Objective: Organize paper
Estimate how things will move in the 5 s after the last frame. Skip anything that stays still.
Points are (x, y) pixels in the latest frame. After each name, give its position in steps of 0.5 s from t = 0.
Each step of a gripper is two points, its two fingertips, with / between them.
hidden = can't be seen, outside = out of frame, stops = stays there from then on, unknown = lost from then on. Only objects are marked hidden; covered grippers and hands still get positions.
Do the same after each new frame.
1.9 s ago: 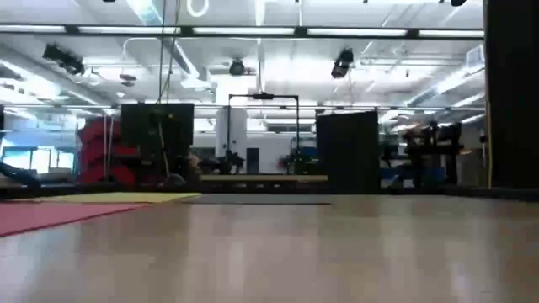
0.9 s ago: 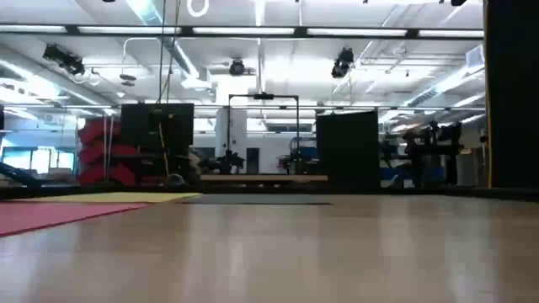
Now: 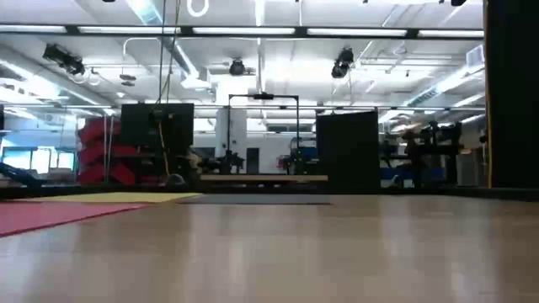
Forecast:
robot's left gripper: outside outside outside outside (193, 13)/(193, 10) (188, 91)/(188, 89) (213, 136)/(215, 133) (231, 147)/(233, 148) (236, 177)/(234, 179) (236, 181)/(235, 182) (228, 192)/(227, 195)

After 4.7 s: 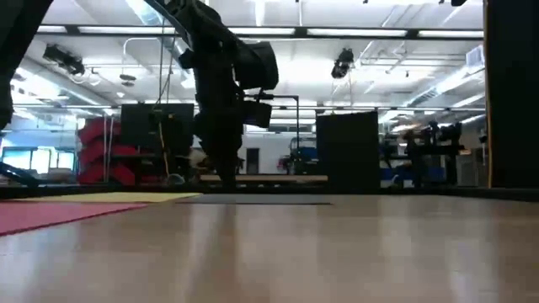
dark gray paper sheet: (255, 199) (255, 199) (255, 199) (255, 199) (255, 199) (255, 199) (255, 199) (255, 199) (255, 199) (256, 199) (266, 199)
robot's left gripper: (231, 185)/(229, 186) (221, 195)/(220, 200) (219, 200)/(218, 203) (219, 198)/(218, 200) (195, 194)/(190, 195) (188, 200)/(179, 205) (188, 201)/(182, 205) (187, 202)/(183, 205) (183, 203)/(180, 205) (178, 205)/(174, 206) (197, 192)/(194, 191)
robot's right gripper: outside outside outside outside outside outside outside outside outside outside (353, 47)/(353, 47)

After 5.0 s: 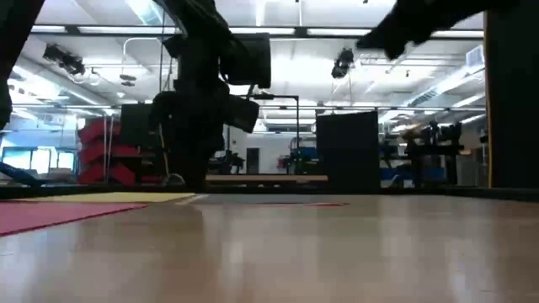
dark gray paper sheet: (266, 199) (266, 199) (266, 199) (268, 199) (269, 199) (270, 198) (270, 197) (272, 191) (272, 179) (266, 170) (264, 169)
robot's left gripper: (197, 192)/(194, 191) (215, 188)/(213, 188) (224, 187)/(223, 188) (229, 197)/(227, 199) (236, 204)/(235, 207) (238, 204)/(238, 207) (238, 205)/(238, 207) (241, 204)/(241, 207) (242, 204)/(242, 207) (241, 204)/(242, 207) (236, 205)/(235, 207)
robot's right gripper: (353, 47)/(353, 47) (334, 146)/(331, 146) (340, 160)/(339, 159) (345, 166)/(346, 168) (346, 168)/(352, 173) (350, 170)/(358, 177) (345, 206)/(355, 213) (322, 185)/(330, 196) (306, 167)/(312, 179) (292, 146)/(296, 159) (292, 140)/(295, 155)

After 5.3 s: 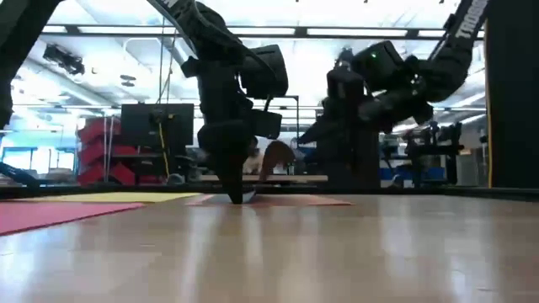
dark gray paper sheet: (264, 171) (269, 173) (271, 170) (272, 170) (268, 169) (260, 170) (260, 173) (266, 179) (254, 178) (248, 176) (245, 174)
robot's left gripper: (237, 205)/(236, 207) (244, 204)/(244, 206) (244, 204)/(244, 206) (246, 203)/(247, 206) (246, 203)/(247, 206) (237, 205)/(236, 207) (229, 206)/(227, 208) (229, 206)/(227, 208) (229, 187)/(227, 189) (245, 142)/(247, 144) (251, 117)/(257, 128)
robot's right gripper: (299, 144)/(303, 159) (300, 146)/(302, 162) (299, 147)/(299, 164) (299, 154)/(301, 169) (290, 157)/(293, 171) (293, 150)/(293, 160) (292, 142)/(292, 151) (291, 145)/(291, 153) (290, 150)/(290, 150) (288, 146)/(288, 146) (288, 144)/(288, 144)

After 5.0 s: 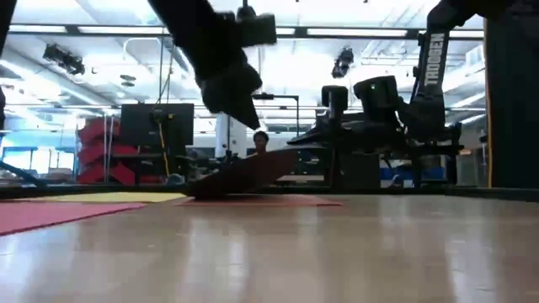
dark gray paper sheet: (245, 174) (244, 172) (244, 171) (242, 162) (241, 150) (257, 134) (283, 130) (321, 134) (358, 137) (389, 148) (410, 169)
robot's left gripper: (251, 117)/(257, 128) (250, 140)/(256, 155) (250, 152)/(256, 169) (246, 141)/(248, 146) (265, 114)/(265, 114) (273, 91)/(273, 91) (295, 77)/(295, 77) (333, 56)/(333, 56) (337, 53)/(337, 53) (353, 58)/(353, 58) (372, 88)/(372, 88)
robot's right gripper: (288, 144)/(288, 144) (287, 141)/(287, 141) (287, 140)/(287, 140) (288, 139)/(288, 139) (289, 122)/(289, 122) (295, 91)/(295, 91) (331, 98)/(331, 98) (385, 86)/(385, 86) (429, 54)/(432, 70) (491, 50)/(507, 92) (432, 97)/(439, 117)

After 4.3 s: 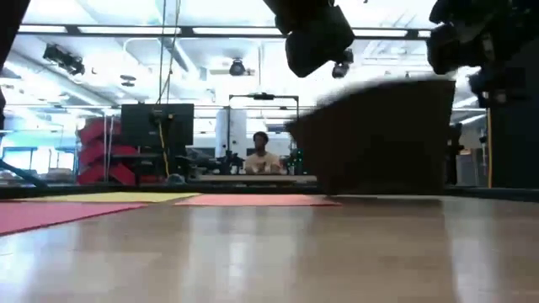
dark gray paper sheet: (381, 139) (402, 161) (423, 182) (439, 199) (438, 199) (440, 199) (444, 199) stops
robot's left gripper: (343, 55)/(343, 55) (361, 77)/(361, 77) (379, 112)/(379, 112) (357, 98)/(357, 98) (305, 79)/(305, 79) (278, 74)/(278, 74) (277, 75)/(277, 75) (245, 100)/(246, 99) (225, 155)/(226, 159) (213, 169)/(210, 176) (208, 167)/(206, 179)
robot's right gripper: (469, 44)/(480, 81) (454, 67)/(462, 102) (430, 157)/(440, 162) (423, 176)/(434, 178) (424, 189)/(436, 190) (425, 199)/(437, 199) (413, 181)/(424, 184) (348, 124)/(354, 134) (330, 127)/(336, 137) (320, 166)/(328, 176) (315, 159)/(322, 169)

